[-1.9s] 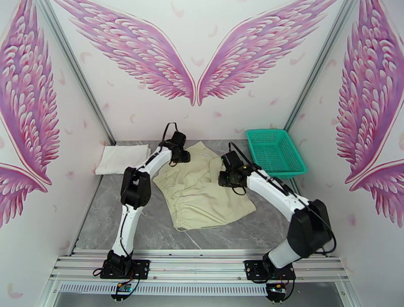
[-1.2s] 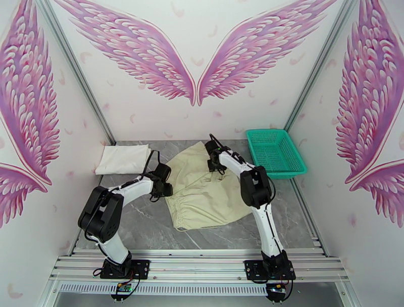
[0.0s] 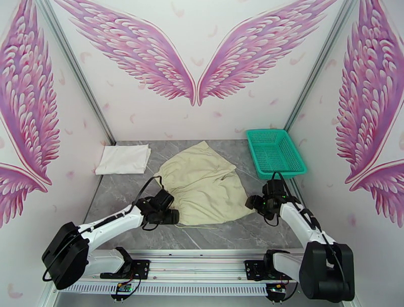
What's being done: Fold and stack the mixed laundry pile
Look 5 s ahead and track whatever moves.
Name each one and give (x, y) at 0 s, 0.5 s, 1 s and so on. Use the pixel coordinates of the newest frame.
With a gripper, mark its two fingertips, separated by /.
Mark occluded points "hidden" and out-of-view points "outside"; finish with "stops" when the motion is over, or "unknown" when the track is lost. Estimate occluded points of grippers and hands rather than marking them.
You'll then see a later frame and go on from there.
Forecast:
pale yellow drawstring shorts: (202, 187) (202, 186) (202, 185) (202, 182) (199, 173) (197, 167) (191, 167) (191, 167) (191, 167) (191, 170) (192, 182)
left gripper: (176, 217)/(175, 224) (177, 214)/(176, 220) (178, 212)/(177, 216) (176, 206)/(176, 208) (165, 185)/(165, 187) (156, 169)/(156, 171) (153, 173)/(153, 175) (149, 172)/(154, 181) (157, 169)/(159, 177) (169, 177)/(168, 179) (164, 185)/(162, 187)
right gripper: (252, 204)/(256, 212) (252, 202)/(254, 208) (251, 201)/(253, 204) (249, 194)/(250, 195) (240, 163)/(241, 165) (225, 136)/(225, 138) (207, 138)/(208, 140) (205, 139)/(208, 147) (213, 144)/(215, 150) (217, 165)/(219, 168) (221, 179)/(223, 181)

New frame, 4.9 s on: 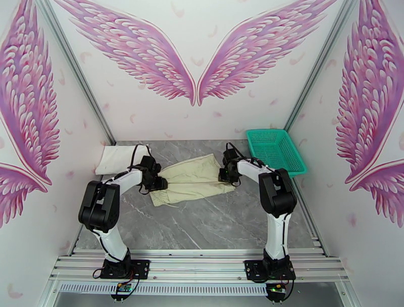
left gripper: (163, 186)/(162, 188) (167, 181)/(166, 184) (171, 176)/(170, 179) (157, 179)/(157, 185) (131, 187)/(131, 198) (127, 187)/(128, 199) (134, 186)/(136, 198) (141, 184)/(144, 196) (151, 184)/(154, 196) (156, 183)/(159, 194) (161, 183)/(162, 187)
right gripper: (222, 180)/(224, 183) (218, 174)/(220, 176) (214, 167)/(216, 169) (198, 174)/(199, 179) (173, 188)/(174, 199) (155, 194)/(155, 204) (158, 192)/(158, 199) (160, 190)/(161, 194) (162, 188)/(162, 192) (162, 187)/(163, 191) (166, 186)/(167, 191)

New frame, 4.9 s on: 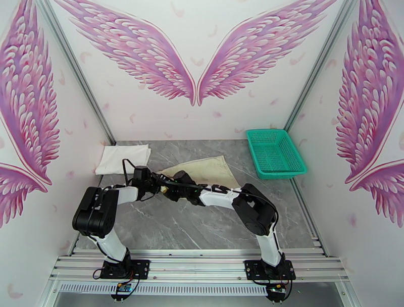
pale yellow drawstring shorts: (198, 181) (197, 182) (194, 184) (189, 187) (188, 188) (189, 188) (192, 189) (195, 190) (197, 190) stops
left gripper: (160, 183)/(162, 188) (162, 180)/(163, 184) (161, 176)/(162, 179) (157, 172)/(157, 174) (162, 169)/(162, 171) (169, 168)/(169, 170) (180, 171)/(179, 173) (197, 176)/(196, 178) (207, 178)/(206, 181) (214, 179)/(212, 183) (211, 178)/(208, 185)
right gripper: (162, 187)/(163, 192) (181, 182)/(182, 186) (190, 181)/(191, 184) (184, 185)/(185, 188) (186, 183)/(187, 185) (181, 185)/(182, 187) (200, 184)/(201, 186) (222, 187)/(223, 190) (227, 191)/(229, 194) (228, 194)/(229, 196) (225, 192)/(226, 194)

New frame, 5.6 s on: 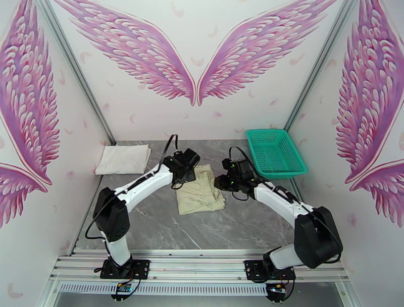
pale yellow drawstring shorts: (199, 190) (199, 190) (199, 190) (199, 190) (199, 189) (198, 187) (192, 182) (160, 166) (127, 163) (123, 165) (120, 167)
left gripper: (193, 176)/(190, 181) (186, 184)/(185, 188) (182, 186)/(181, 189) (163, 182)/(161, 190) (158, 187)/(154, 198) (166, 187)/(164, 197) (177, 180)/(176, 185) (151, 152)/(151, 155) (119, 150)/(120, 153) (122, 165)/(129, 167) (125, 180)/(138, 180)
right gripper: (217, 184)/(218, 187) (213, 188)/(214, 190) (213, 187)/(214, 190) (199, 191)/(194, 208) (188, 202)/(185, 215) (186, 199)/(185, 211) (191, 192)/(188, 204) (206, 176)/(196, 191) (219, 175)/(211, 186) (228, 177)/(233, 183) (236, 179)/(256, 181)

